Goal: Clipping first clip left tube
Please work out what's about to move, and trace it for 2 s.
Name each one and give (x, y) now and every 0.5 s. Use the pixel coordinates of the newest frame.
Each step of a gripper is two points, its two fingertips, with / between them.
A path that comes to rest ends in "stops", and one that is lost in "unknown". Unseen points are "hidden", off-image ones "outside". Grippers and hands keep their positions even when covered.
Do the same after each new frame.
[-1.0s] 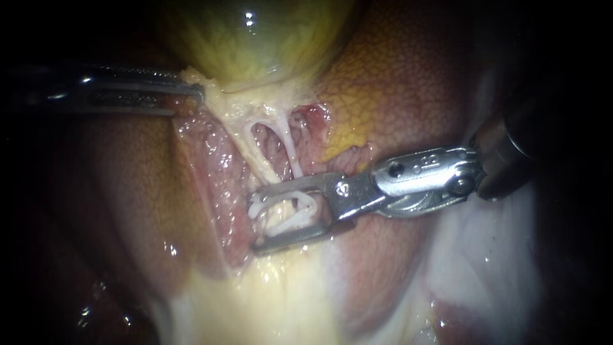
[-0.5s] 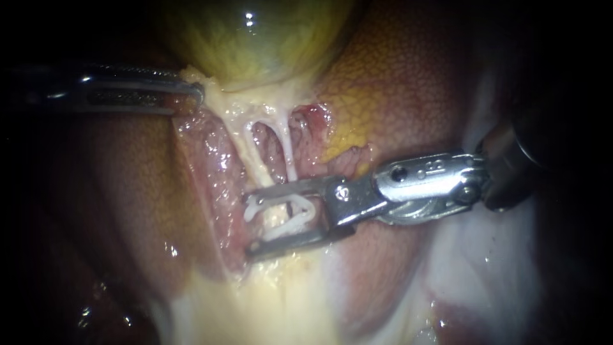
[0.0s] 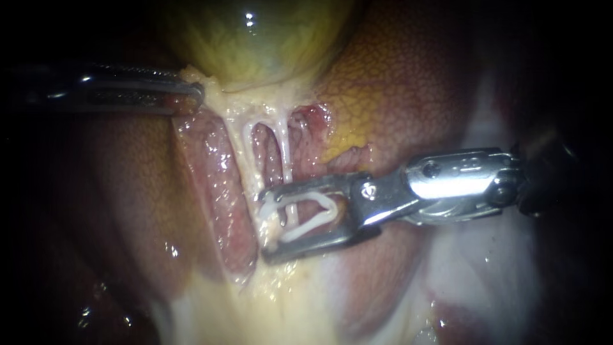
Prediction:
white surgical clip: (300, 216) (307, 208) (299, 203) (286, 219) (270, 248)
right gripper: (262, 195)/(264, 258) (270, 188)/(275, 247) (265, 184)/(269, 242) (249, 204)/(259, 261) (226, 240)/(246, 294)

